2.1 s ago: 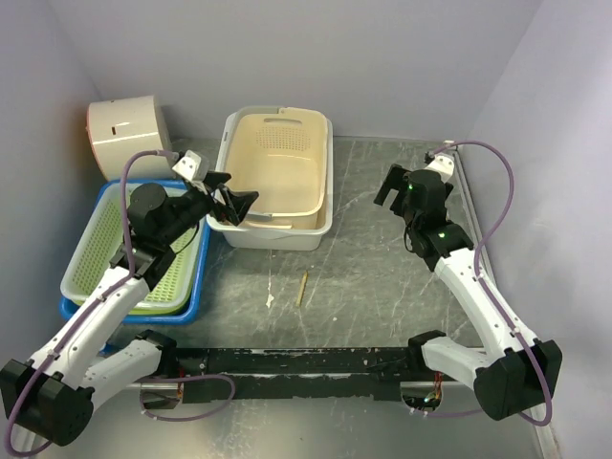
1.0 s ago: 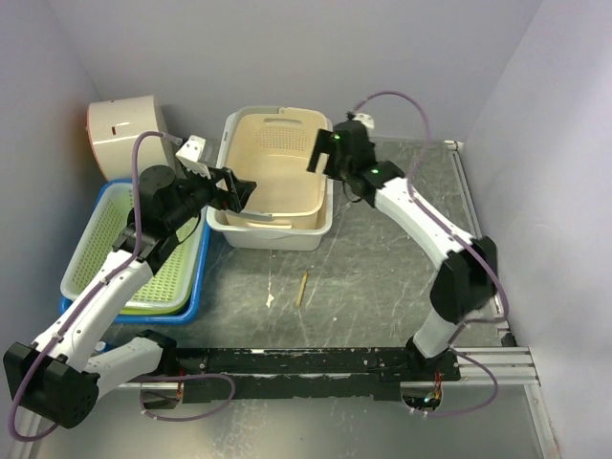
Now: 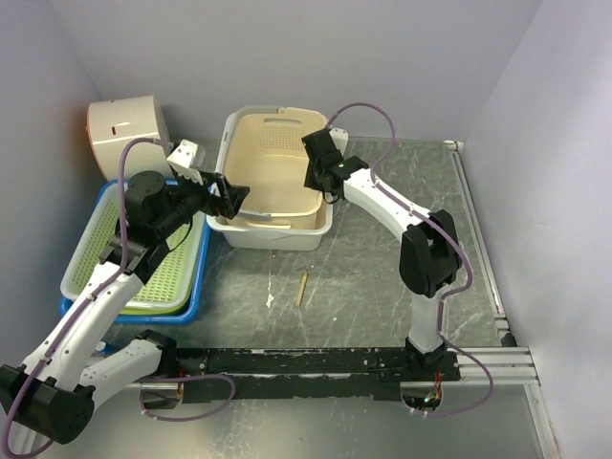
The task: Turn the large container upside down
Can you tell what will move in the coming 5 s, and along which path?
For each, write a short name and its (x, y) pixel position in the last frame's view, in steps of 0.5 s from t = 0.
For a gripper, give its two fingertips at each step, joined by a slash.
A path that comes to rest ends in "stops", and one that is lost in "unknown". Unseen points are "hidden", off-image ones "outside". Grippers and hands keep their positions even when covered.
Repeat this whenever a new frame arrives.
beige laundry basket: (275, 172) (270, 160) (302, 109) (393, 142) (413, 173) (414, 190) (415, 197) (413, 195) (410, 192) (406, 172) (406, 160)
robot's left gripper: (217, 175)/(246, 187) (218, 177)/(247, 189) (223, 147)/(249, 170) (251, 160)/(273, 173) (263, 196)/(289, 199) (249, 184)/(275, 185) (252, 175)/(278, 178) (251, 181)/(276, 184) (237, 172)/(266, 176) (237, 174)/(266, 177) (249, 177)/(276, 179)
robot's right gripper: (311, 182)/(322, 184) (314, 159)/(316, 160) (346, 114)/(349, 115) (459, 142)/(462, 144) (440, 185)/(444, 186) (410, 133)/(447, 147) (360, 163)/(380, 170) (362, 167)/(372, 171) (365, 174)/(367, 175) (379, 135)/(381, 136) (400, 141)/(401, 143)

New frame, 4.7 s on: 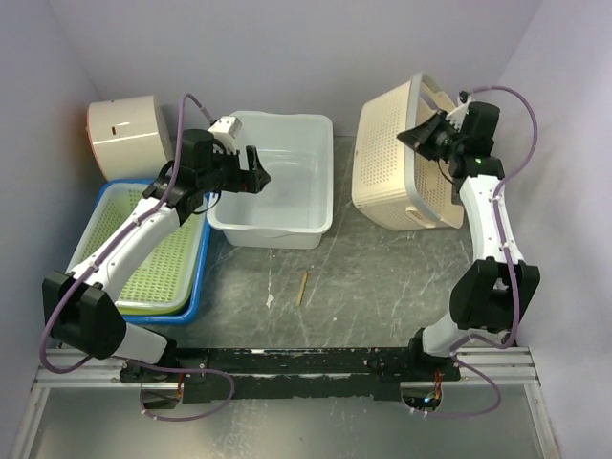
beige laundry basket: (408, 157) (405, 162) (409, 162) (403, 167) (397, 171) (395, 173) (395, 173) (397, 173) (405, 173) (398, 175) (387, 184)
robot's left gripper: (242, 174)/(269, 178) (259, 177)/(286, 179) (281, 173)/(306, 176) (286, 177)/(310, 180) (296, 175)/(321, 179) (324, 182)/(347, 187) (344, 179)/(365, 182) (360, 184)/(376, 185) (378, 179)/(391, 179) (395, 170)/(406, 171) (427, 197)/(434, 201)
robot's right gripper: (399, 136)/(401, 138) (409, 140)/(410, 142) (421, 135)/(423, 138) (430, 140)/(430, 141) (424, 147)/(424, 150) (429, 151)/(443, 177) (422, 161)/(443, 178) (426, 167)/(439, 179) (442, 169)/(452, 182) (454, 176)/(460, 192) (432, 199)/(441, 225)

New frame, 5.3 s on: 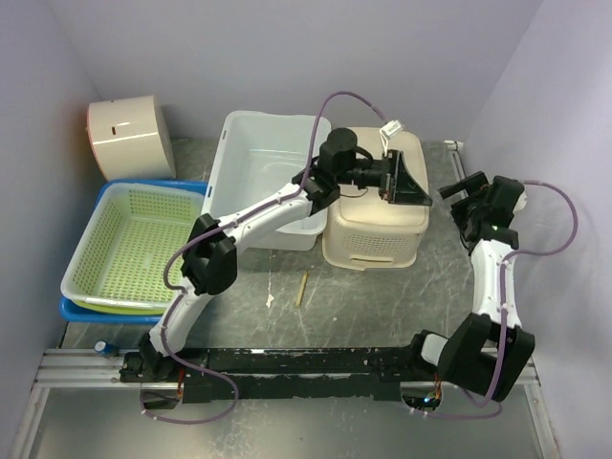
beige laundry basket: (376, 198) (376, 198) (388, 191) (407, 179) (415, 176) (420, 176) (424, 175) (452, 172) stops
large white plastic tub: (270, 182) (270, 182) (274, 175) (281, 167) stops
robot's left gripper: (424, 196)/(431, 202) (318, 153)/(333, 155) (265, 154)/(286, 153) (278, 173)/(298, 172) (288, 183)/(308, 184) (298, 194)/(320, 197) (290, 199)/(313, 201) (291, 200)/(314, 202) (310, 215)/(332, 222) (305, 234)/(328, 246) (303, 197)/(330, 203)
robot's right gripper: (442, 189)/(457, 219) (353, 168)/(382, 173) (293, 243)/(325, 233) (335, 204)/(368, 204) (354, 190)/(389, 195) (350, 176)/(385, 181) (339, 136)/(370, 147) (378, 143)/(406, 156) (363, 136)/(394, 148) (367, 154)/(400, 163) (367, 170)/(399, 179)

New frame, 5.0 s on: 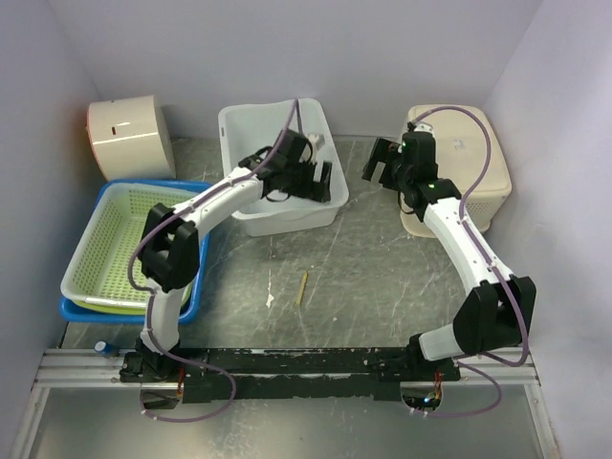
large white plastic tub: (282, 167) (289, 186) (290, 186) (307, 174) (335, 161) (325, 165) (315, 169) (309, 169) (307, 169) (309, 170) (320, 175)
robot's left gripper: (305, 193)/(331, 199) (325, 185)/(352, 197) (333, 192)/(358, 201) (354, 185)/(358, 187) (336, 142)/(339, 141) (324, 143)/(325, 140) (299, 146)/(307, 135) (280, 139)/(299, 136) (278, 136)/(302, 146) (285, 141)/(286, 142) (296, 144)/(297, 144)
robot's right gripper: (366, 168)/(398, 178) (389, 167)/(423, 181) (395, 174)/(427, 193) (391, 176)/(422, 195) (394, 174)/(426, 192) (389, 180)/(421, 198) (364, 189)/(391, 205) (347, 186)/(367, 201) (347, 186)/(367, 201) (346, 188)/(367, 203) (338, 186)/(350, 201)

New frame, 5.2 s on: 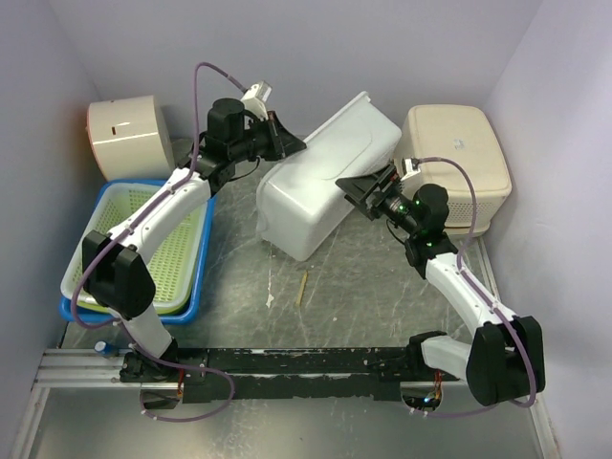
large white plastic tub: (325, 177) (307, 176) (303, 176) (317, 187) (331, 197) (346, 197) (351, 195) (349, 189) (345, 176) stops
robot's left gripper: (304, 145)/(305, 145) (264, 144)/(264, 144) (246, 156)/(246, 156) (263, 178)/(263, 178) (268, 203)/(281, 197) (279, 211)/(294, 206) (288, 217)/(303, 213) (271, 188)/(293, 184) (222, 167)/(254, 165) (182, 217)/(213, 218) (171, 262)/(198, 261)
robot's right gripper: (338, 180)/(346, 194) (339, 171)/(345, 183) (348, 186)/(368, 202) (351, 203)/(372, 221) (357, 189)/(383, 205) (367, 203)/(395, 218) (362, 234)/(390, 245) (350, 218)/(375, 231) (350, 201)/(375, 216) (358, 200)/(385, 213) (351, 202)/(378, 215)

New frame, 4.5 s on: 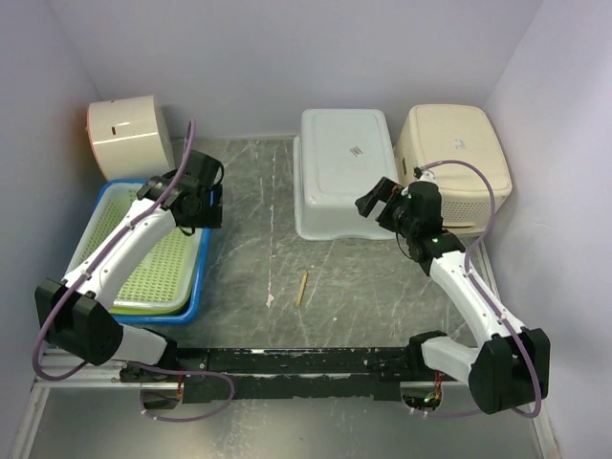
white perforated basket: (136, 247) (136, 247) (133, 247) (150, 232) (199, 179) (251, 154) (255, 174) (253, 175) (248, 188) stops
robot's left gripper: (180, 223)/(211, 224) (172, 262)/(198, 261) (174, 267)/(194, 266) (179, 231)/(180, 231) (191, 166)/(193, 166) (250, 138)/(251, 138) (232, 160)/(233, 159) (209, 167)/(223, 155) (200, 171)/(222, 163) (166, 183)/(190, 177) (155, 248)/(176, 242)

